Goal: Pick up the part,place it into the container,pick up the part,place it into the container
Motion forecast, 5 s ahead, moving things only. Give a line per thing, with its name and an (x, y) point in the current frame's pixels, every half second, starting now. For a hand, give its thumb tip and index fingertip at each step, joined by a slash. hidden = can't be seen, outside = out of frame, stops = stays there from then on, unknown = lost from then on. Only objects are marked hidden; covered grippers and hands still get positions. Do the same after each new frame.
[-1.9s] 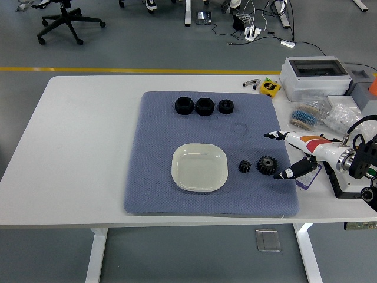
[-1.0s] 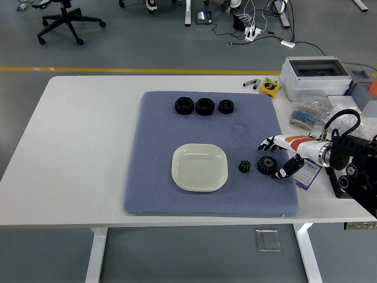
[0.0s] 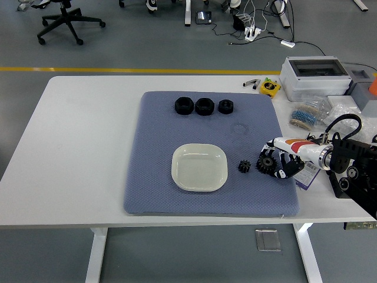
large black gear: (266, 164) (255, 151) (220, 145) (236, 151) (254, 145) (262, 140) (263, 134) (259, 131) (258, 127) (255, 125) (224, 139)
small black gear: (244, 166) (243, 166) (211, 165) (201, 165) (214, 148) (219, 131) (220, 124) stops
cream shallow dish: (200, 167) (199, 167) (176, 167) (162, 164) (174, 164) (181, 163) (181, 163) (182, 163) (182, 164) (183, 165) (189, 165)
blue textured mat: (210, 154) (210, 153) (195, 153) (187, 153) (194, 152) (200, 150) (200, 149) (201, 150) (200, 152) (200, 153) (204, 153)
small black nut: (226, 107) (226, 107) (223, 110) (221, 113) (222, 110) (222, 108) stops
purple and white label card: (306, 173) (305, 172) (275, 180) (279, 199) (291, 196) (297, 194) (297, 193) (297, 192) (299, 193) (299, 194) (303, 192)
white five-fingered robot hand: (273, 174)/(260, 156) (261, 162)/(248, 143) (227, 155)/(211, 137) (243, 160)/(229, 142) (261, 154)/(248, 137) (268, 150)/(256, 131) (267, 144)/(257, 126) (261, 142)/(254, 123) (260, 138)/(254, 119) (257, 137)/(251, 117) (228, 150)/(218, 131)
human hand with bracelet on the left: outside outside outside outside outside (44, 65)/(40, 77) (146, 87)/(137, 105) (149, 91)/(137, 107) (151, 94)/(137, 107) (151, 94)/(138, 107) (151, 97)/(141, 109)
human hand with watch on the right: outside outside outside outside (21, 13)/(24, 16) (138, 4)/(150, 9) (204, 48)/(214, 55) (224, 93)/(235, 105) (233, 124)/(248, 139) (244, 120)/(256, 130) (257, 109)/(269, 111)

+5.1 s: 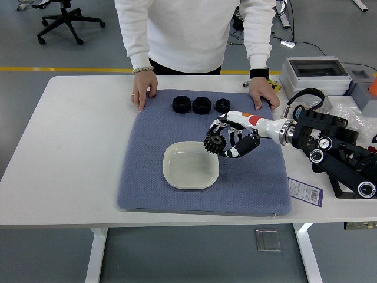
large black gear: (214, 144) (199, 153) (198, 161) (199, 169) stops
small black gear: (223, 123) (223, 123) (223, 123) hidden (223, 123) (234, 151) stops
white five-fingered robot hand: (220, 154)/(208, 135) (207, 162)/(191, 145) (206, 169)/(190, 152) (201, 167)/(180, 130) (211, 131)/(206, 100) (224, 130)/(224, 110) (236, 136)/(234, 116) (240, 153)/(235, 135) (233, 160)/(230, 144) (234, 160)/(230, 148) (234, 161)/(230, 148)
human hand with bracelet on the left: (151, 97)/(141, 110) (151, 97)/(138, 111) (153, 121)/(151, 130) (172, 150)/(167, 161) (217, 114)/(216, 127) (235, 146)/(232, 153) (154, 82)/(153, 88) outside (19, 24)/(14, 28) outside outside
human hand with watch on the right: (258, 108)/(272, 109) (256, 107)/(272, 110) (241, 89)/(255, 90) (239, 58)/(250, 62) (231, 59)/(240, 64) (229, 45)/(236, 49) (226, 57)/(230, 61) (176, 64)/(180, 65) (67, 65)/(71, 69) outside outside

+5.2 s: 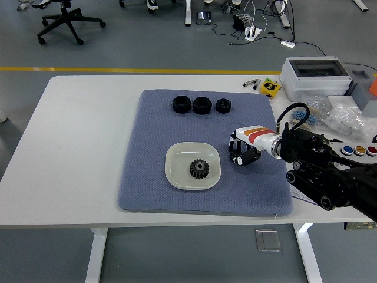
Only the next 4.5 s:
small black gear: (235, 153) (233, 144) (223, 140) (210, 153) (203, 156) stops
white five-fingered robot hand: (234, 161)/(230, 148) (232, 151)/(228, 140) (221, 146)/(217, 135) (204, 159)/(201, 147) (197, 161)/(195, 146) (193, 143)/(193, 126) (236, 108)/(238, 83) (300, 106)/(293, 86) (320, 113)/(307, 99) (342, 111)/(326, 101)

